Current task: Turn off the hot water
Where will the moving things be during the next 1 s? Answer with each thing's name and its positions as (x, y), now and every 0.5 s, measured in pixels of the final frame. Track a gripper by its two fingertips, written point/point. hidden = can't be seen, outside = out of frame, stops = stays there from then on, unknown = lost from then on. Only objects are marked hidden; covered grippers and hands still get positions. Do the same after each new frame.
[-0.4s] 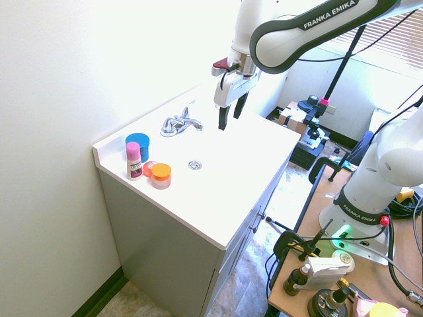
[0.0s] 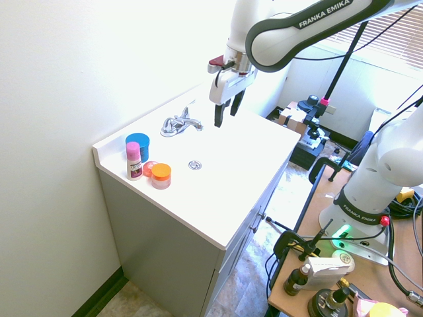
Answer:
robot gripper: (218, 127)/(233, 116) (188, 117)/(207, 105) (183, 122)/(202, 110)

